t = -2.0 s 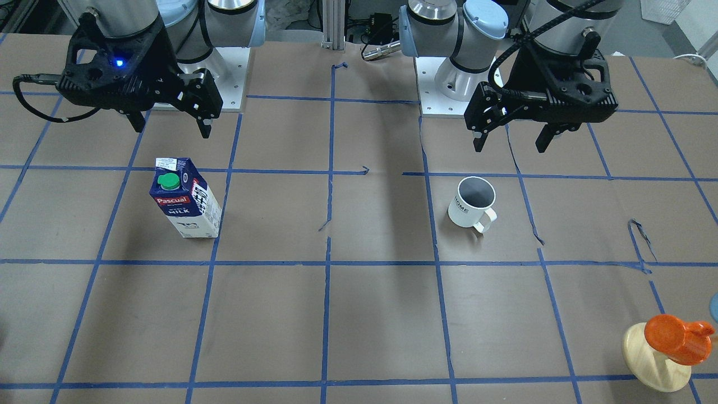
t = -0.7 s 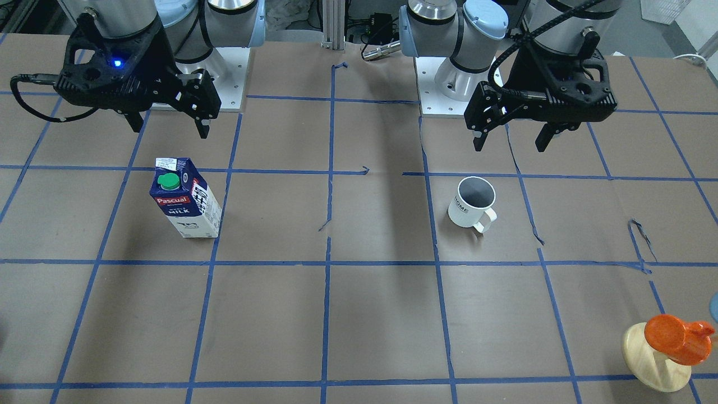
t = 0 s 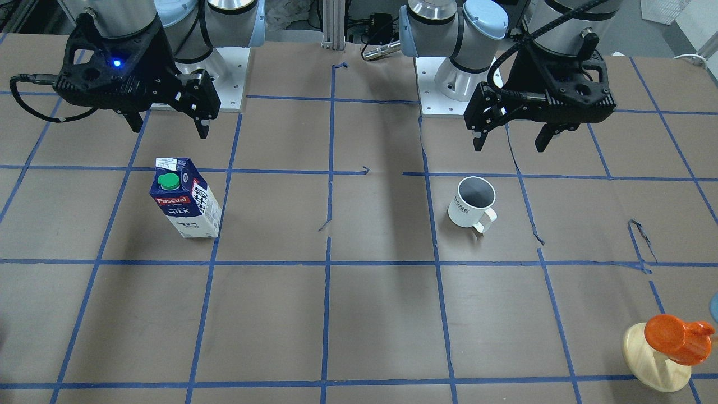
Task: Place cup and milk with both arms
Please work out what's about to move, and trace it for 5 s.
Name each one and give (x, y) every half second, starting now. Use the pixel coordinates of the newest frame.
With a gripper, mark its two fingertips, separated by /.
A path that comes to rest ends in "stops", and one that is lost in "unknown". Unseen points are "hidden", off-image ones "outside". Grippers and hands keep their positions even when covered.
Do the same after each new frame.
white mug: (472, 203) (472, 203) (472, 203) (472, 203) (472, 203) (472, 203) (461, 216) (424, 235) (369, 257) (342, 266) (337, 267)
robot's left gripper: (536, 148)/(479, 148) (542, 150)/(486, 150) (548, 169)/(499, 166) (530, 192)/(489, 188) (508, 196)/(477, 192) (492, 197)/(488, 197) (493, 206)/(491, 206) (442, 222)/(440, 222) (381, 245)/(380, 245) (357, 256)/(356, 256) (354, 252)/(348, 254)

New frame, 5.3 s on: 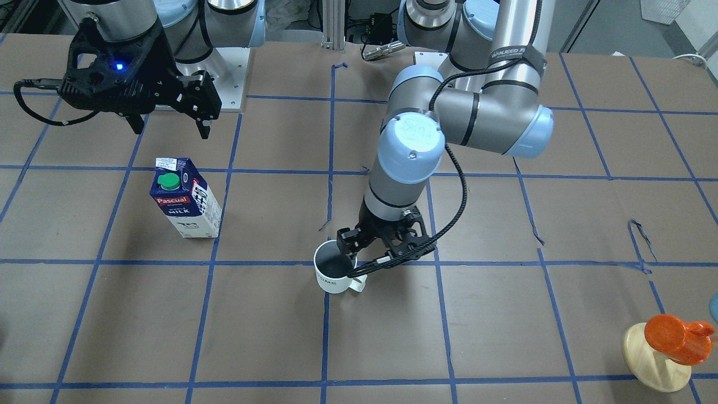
robot's left gripper: (383, 245)/(356, 255) (500, 221)/(454, 228) (538, 180)/(485, 183) (538, 174)/(482, 175) (542, 169)/(485, 169) (543, 161)/(487, 160) stops
robot's right gripper: (203, 134)/(144, 130) (198, 147)/(139, 145) (178, 178)/(125, 175) (186, 187)/(139, 184) (192, 186)/(147, 183) (191, 186)/(148, 184) (192, 186)/(149, 184) (199, 186)/(157, 184) (202, 183)/(161, 184) stops

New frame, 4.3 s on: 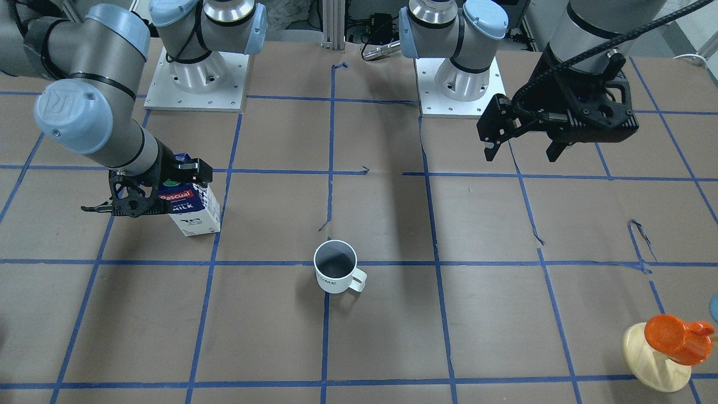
blue and white milk carton: (188, 196) (188, 196) (188, 196) (187, 199) (185, 206) (210, 227) (239, 242) (273, 249) (285, 252) stops
robot's right gripper: (204, 182)/(164, 184) (204, 183)/(166, 185) (196, 185)/(172, 187) (190, 188)/(168, 189) (187, 191)/(167, 192) (203, 206)/(183, 206) (248, 229)/(228, 228) (283, 232)/(263, 230) (291, 236)/(271, 234) (296, 238)/(276, 236) (299, 238)/(273, 236)

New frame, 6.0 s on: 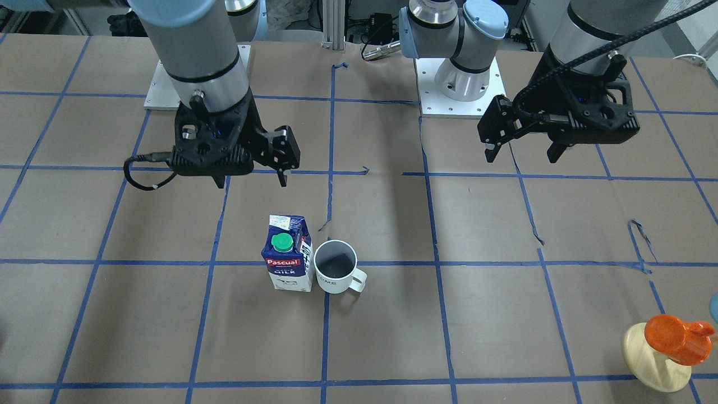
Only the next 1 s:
robot's right gripper: (279, 182)/(223, 183) (210, 137)/(153, 140) (192, 126)/(130, 128)

